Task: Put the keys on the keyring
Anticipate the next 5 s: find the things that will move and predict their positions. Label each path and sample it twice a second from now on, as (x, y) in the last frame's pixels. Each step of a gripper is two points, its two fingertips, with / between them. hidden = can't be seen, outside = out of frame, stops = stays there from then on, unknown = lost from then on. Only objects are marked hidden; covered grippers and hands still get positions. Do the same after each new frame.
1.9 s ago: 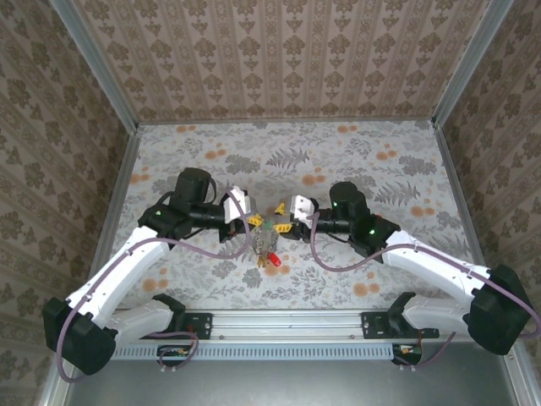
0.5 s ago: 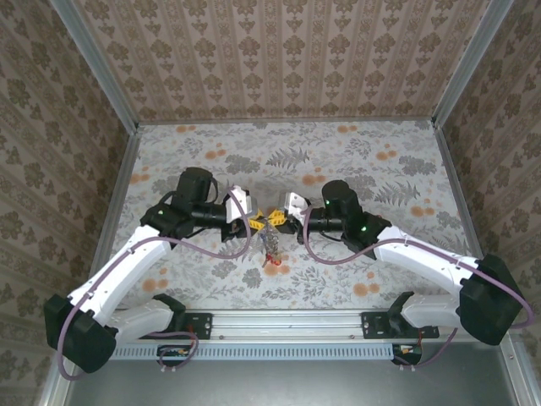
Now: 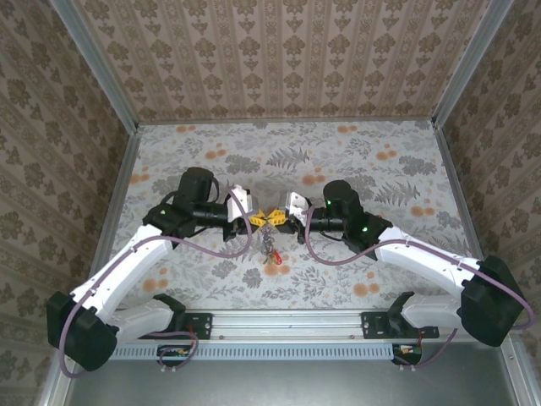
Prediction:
large metal keyring with tagged keys: (268, 241) (267, 241) (265, 236) (266, 230) (266, 231) (265, 233) (267, 234) (266, 231) (268, 229) (270, 229) (273, 229)
key with red tag: hidden (372, 222) hidden (372, 222) hidden hidden hidden (334, 219) (302, 222) (292, 217) (280, 211)
robot's left gripper: (265, 219)/(265, 223) (265, 221)/(265, 221) (262, 214)/(262, 214) (262, 210)/(262, 210) (260, 212)/(260, 212) (260, 214)/(260, 214) (260, 215)/(261, 215) (261, 208)/(261, 208) (264, 207)/(265, 207) (269, 208)/(269, 208) (271, 207)/(271, 207)
robot's right gripper: (269, 220)/(269, 219) (271, 225)/(273, 214) (337, 178)/(357, 176) (373, 214)/(383, 220) (372, 226)/(381, 230) (370, 226)/(377, 229) (370, 220)/(371, 220) (332, 215)/(333, 215) (301, 219)/(302, 218) (280, 213)/(280, 212) (277, 209)/(278, 209)

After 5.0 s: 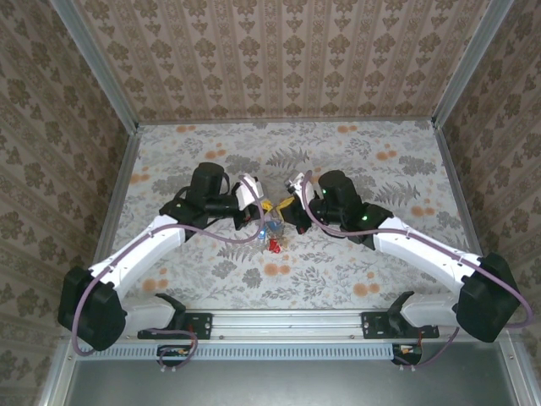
large metal keyring with tagged keys: (273, 229) (274, 228) (274, 228) (274, 228) (274, 227) (276, 226) (279, 226) (283, 229) (284, 231) (281, 231) (277, 230)
key with red tag: (279, 211) (276, 209) (276, 209) (276, 208) (276, 208) (278, 206) (282, 208) (284, 216) (285, 219) stops
robot's left gripper: (271, 207)/(271, 207) (273, 208)/(273, 208) (273, 207)/(273, 208) (273, 204)/(273, 204) (274, 204)/(274, 204) (276, 201)/(276, 201) (278, 204)/(278, 204) (281, 206)/(281, 206) (281, 211)/(281, 211) stops
robot's right gripper: (277, 209)/(278, 209) (276, 204)/(276, 204) (276, 204)/(276, 204) (276, 204)/(277, 204) (277, 203)/(277, 203) (281, 199)/(281, 199) (285, 204)/(291, 200) (297, 205)/(303, 196) (292, 211)/(293, 207) (289, 214)/(290, 210) (287, 213)/(287, 213)

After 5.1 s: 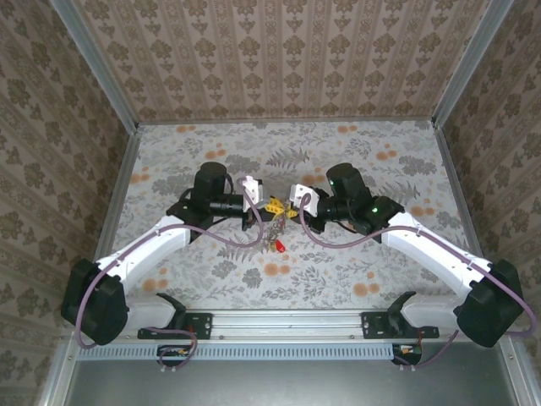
large metal keyring with tagged keys: (276, 230) (280, 230) (282, 231) (285, 237) (289, 241) (292, 240) (294, 238) stops
key with red tag: (283, 220) (285, 221) (289, 223) (289, 226) (291, 229) (294, 229) (296, 226) (299, 223) stops
robot's left gripper: (284, 210)/(284, 210) (288, 210)/(288, 210) (287, 212)/(287, 212) (286, 211)/(286, 219) (289, 215)/(289, 223) (290, 219)/(290, 220) (292, 216)/(292, 216) stops
robot's right gripper: (286, 214)/(286, 213) (290, 219)/(292, 211) (291, 215)/(291, 215) (292, 222)/(292, 221) (293, 223)/(293, 222) (293, 221)/(293, 220) (299, 220)/(301, 213) (302, 220)/(303, 216) (299, 218)/(300, 214) stops

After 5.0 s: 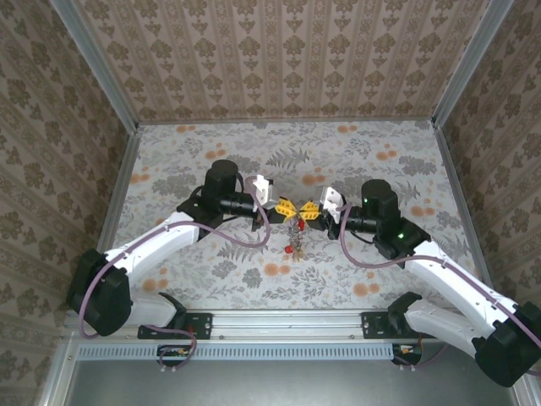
key with red tag: (301, 223) (298, 224) (297, 227) (299, 229) (299, 227) (298, 225) (297, 226) (297, 228) (298, 231) (298, 234) (300, 234)
robot's left gripper: (296, 214)/(296, 214) (296, 214)/(296, 214) (295, 211)/(295, 219) (296, 218)/(296, 219) (296, 217)/(296, 217) (297, 213)/(297, 213) (298, 213)/(298, 213) (295, 220)/(295, 222) (294, 222)/(294, 229) (297, 224)/(297, 226) (297, 222)/(297, 222)
robot's right gripper: (300, 214)/(300, 211) (296, 217)/(297, 213) (298, 219)/(298, 218) (298, 219)/(298, 218) (301, 219)/(303, 213) (298, 216)/(299, 214) (295, 217)/(295, 217) (300, 222)/(300, 221) (301, 227)/(301, 226) (299, 226)/(299, 226) (303, 226)/(305, 217)

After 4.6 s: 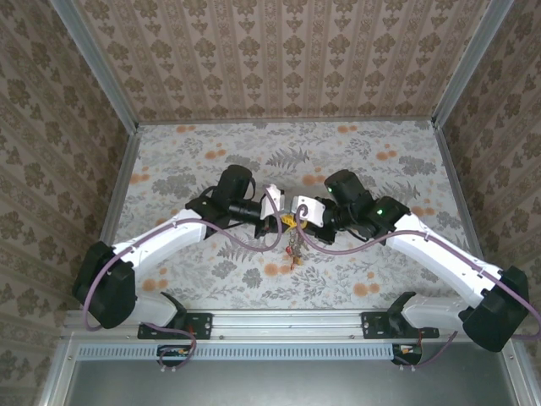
robot's left gripper: (297, 225)/(297, 225) (297, 222)/(297, 223) (298, 222)/(298, 222) (297, 220)/(297, 220) (299, 218)/(299, 224) (301, 223)/(301, 224) (300, 219)/(300, 219) (301, 217)/(301, 217) (301, 212)/(301, 212) (298, 218)/(298, 224) (297, 221)/(297, 228)
robot's right gripper: (299, 226)/(300, 225) (306, 227)/(308, 216) (302, 225)/(303, 221) (297, 224)/(298, 221) (302, 224)/(302, 223) (301, 226)/(302, 222) (308, 225)/(309, 218) (301, 219)/(302, 217) (298, 215)/(298, 214) (303, 222)/(303, 222) (300, 228)/(300, 227)

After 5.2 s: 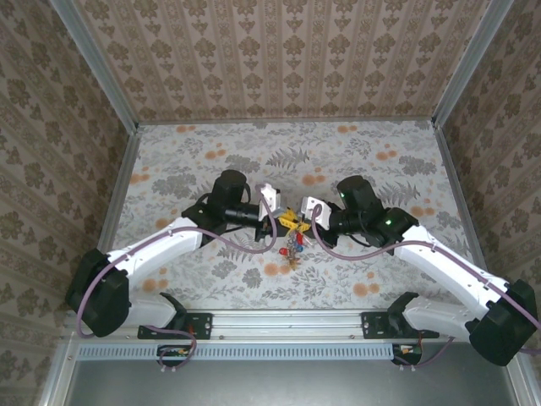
key with red tag: (299, 237) (297, 229) (294, 227) (293, 228) (294, 226) (298, 222) (301, 221) (302, 223) (303, 223) (303, 220) (306, 215)
robot's left gripper: (297, 222)/(297, 227) (295, 219)/(295, 219) (294, 217)/(294, 217) (293, 219)/(293, 219) (293, 217)/(293, 217) (293, 217)/(293, 217) (293, 216)/(293, 216) (293, 221)/(293, 221) (294, 218)/(294, 218) (295, 222)/(295, 222) (299, 220)/(299, 222)
robot's right gripper: (299, 228)/(299, 227) (303, 226)/(305, 217) (301, 227)/(304, 219) (300, 228)/(304, 217) (294, 233)/(299, 220) (294, 226)/(297, 221) (303, 224)/(303, 224) (307, 224)/(307, 223) (305, 226)/(305, 225) (307, 221)/(307, 221) (310, 219)/(310, 219)

